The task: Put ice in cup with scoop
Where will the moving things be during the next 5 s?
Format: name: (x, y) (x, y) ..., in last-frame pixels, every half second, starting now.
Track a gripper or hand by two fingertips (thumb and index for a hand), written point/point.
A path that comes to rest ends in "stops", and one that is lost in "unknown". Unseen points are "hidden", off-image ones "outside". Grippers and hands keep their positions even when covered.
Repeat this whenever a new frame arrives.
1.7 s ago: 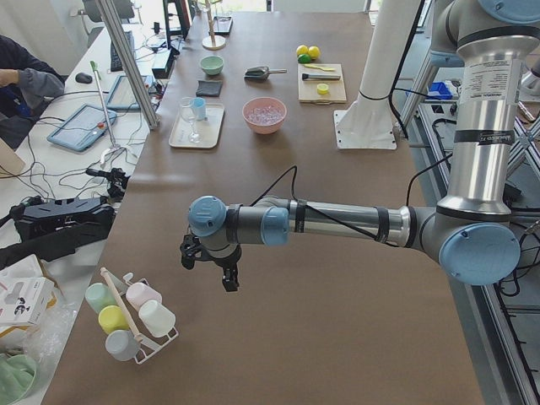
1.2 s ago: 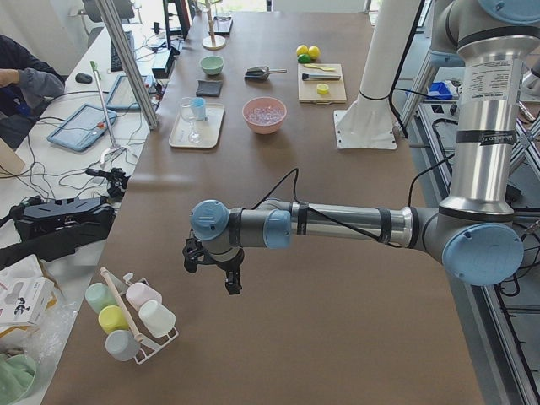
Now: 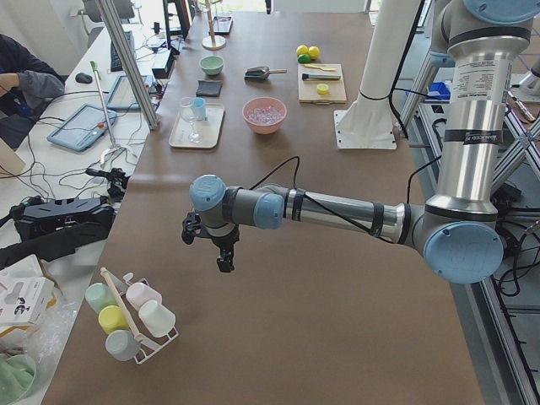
metal scoop: (262, 73) (262, 73) (262, 73) (262, 73) (262, 73) (262, 73) (262, 73) (261, 71) (261, 68) (256, 62) (251, 56)
person's hand: (12, 76)/(18, 82) (14, 103)/(20, 110) (16, 126)/(22, 135) (16, 126)/(22, 135) (17, 126)/(23, 135) (17, 126)/(23, 135) (17, 126)/(23, 135) (17, 126)/(23, 135) (18, 126)/(23, 135) (14, 108)/(20, 116) (11, 91)/(17, 97)
robot's left gripper: (231, 269)/(236, 242) (226, 251)/(235, 227) (230, 215)/(243, 195) (238, 192)/(254, 175) (245, 179)/(265, 168) (258, 159)/(277, 154) (259, 152)/(278, 148) (251, 147)/(269, 145) (250, 139)/(268, 139) (256, 136)/(274, 137) (253, 135)/(272, 136)
robot's right gripper: (273, 11)/(273, 5) (271, 31)/(273, 25) (277, 52)/(281, 46) (283, 67)/(286, 59) (282, 74)/(284, 66) (282, 77)/(284, 69) (283, 76)/(284, 73) (284, 74)/(285, 71) (283, 70)/(284, 68) (278, 54)/(277, 52) (276, 46)/(273, 45)

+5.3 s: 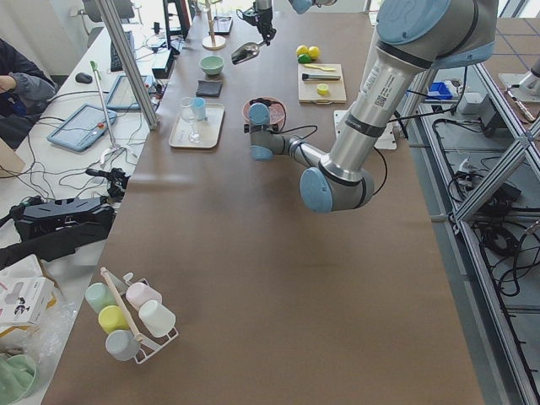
metal scoop: (248, 51) (247, 51) (255, 53) (259, 57) (261, 62) (264, 67) (267, 74) (267, 79) (268, 84) (268, 88) (268, 90)
robot's right gripper: (272, 44)/(270, 42) (271, 41)/(268, 39) (274, 39)/(270, 37) (274, 32)/(270, 31) (271, 34)/(267, 34) (272, 43)/(267, 43) (274, 49)/(270, 49) (274, 55)/(270, 54) (276, 59)/(272, 59) (277, 65)/(273, 65) (277, 67)/(273, 67)

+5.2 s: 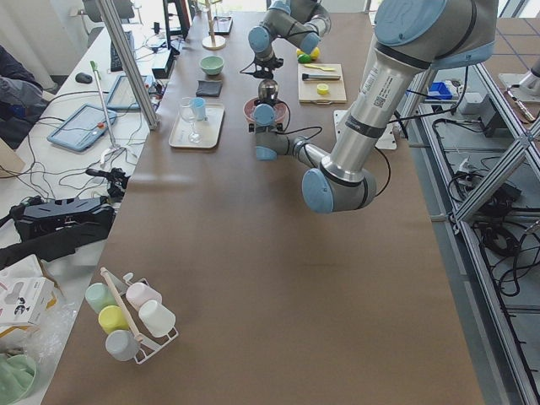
metal scoop: (267, 91) (265, 94) (263, 97) (260, 99) (258, 101) (257, 102) (260, 101) (261, 99) (262, 97) (262, 95) (263, 92)
pink bowl of ice: (265, 114) (264, 114) (264, 115) (260, 115) (254, 114) stops
robot's left gripper: (256, 131)/(275, 131) (256, 131)/(275, 131) (256, 131)/(275, 131) (256, 131)/(275, 131) (257, 132)/(275, 132) (257, 132)/(275, 132) (249, 136)/(268, 134) (245, 137)/(263, 133) (247, 133)/(265, 129) stops
robot's right gripper: (276, 68)/(272, 67) (275, 71)/(271, 71) (273, 76)/(269, 75) (271, 79)/(267, 78) (270, 83)/(266, 82) (269, 86)/(265, 85) (271, 87)/(267, 86) (275, 84)/(271, 83) (276, 84)/(273, 83) (277, 84)/(273, 83) (276, 80)/(273, 79)

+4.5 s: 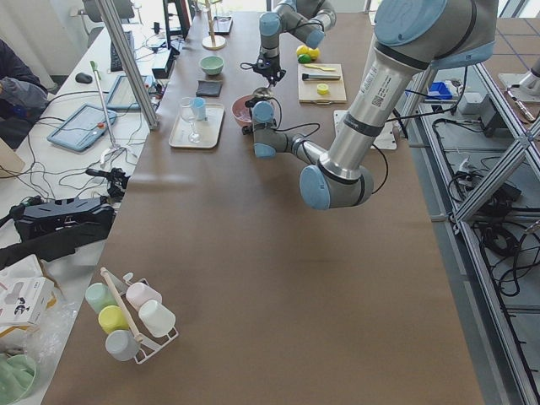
metal scoop: (262, 94) (263, 92) (243, 72) (229, 60) (220, 55) (216, 60) (214, 67) (214, 73) (214, 77) (214, 81) (213, 82)
robot's left gripper: (249, 132)/(267, 128) (251, 133)/(269, 129) (251, 134)/(269, 130) (244, 140)/(262, 135) (233, 151)/(252, 143) (219, 167)/(237, 156) (211, 183)/(227, 170) (214, 199)/(229, 184) (218, 213)/(228, 194) (226, 227)/(230, 205) (229, 241)/(228, 218)
robot's right gripper: (277, 84)/(273, 83) (275, 79)/(272, 78) (260, 65)/(257, 64) (251, 57)/(248, 55) (245, 53)/(242, 51) (241, 59)/(239, 57) (239, 59)/(238, 57) (236, 60)/(234, 58) (239, 64)/(237, 62) stops

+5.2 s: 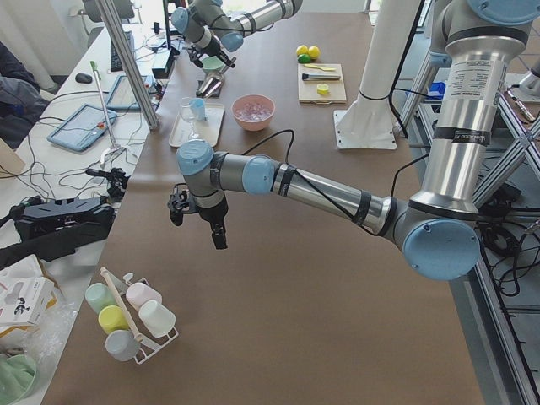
metal scoop: (213, 83) (219, 71) (226, 59) (235, 54) (248, 60) (261, 67) (267, 74) stops
person's hand: outside outside outside (14, 102)/(7, 111) (17, 105)/(11, 114) (21, 109)/(15, 117) stops
robot's left gripper: (224, 246)/(222, 221) (220, 266)/(219, 238) (226, 277)/(223, 248) (226, 277)/(224, 248) (225, 276)/(223, 247) stops
robot's right gripper: (237, 65)/(235, 63) (236, 63)/(233, 61) (241, 52)/(239, 50) (260, 47)/(260, 44) (276, 56)/(276, 54) (284, 66)/(284, 64) (291, 73)/(291, 70) (291, 75)/(291, 72) (282, 71)/(284, 62) (264, 44)/(266, 35) (259, 7)/outside

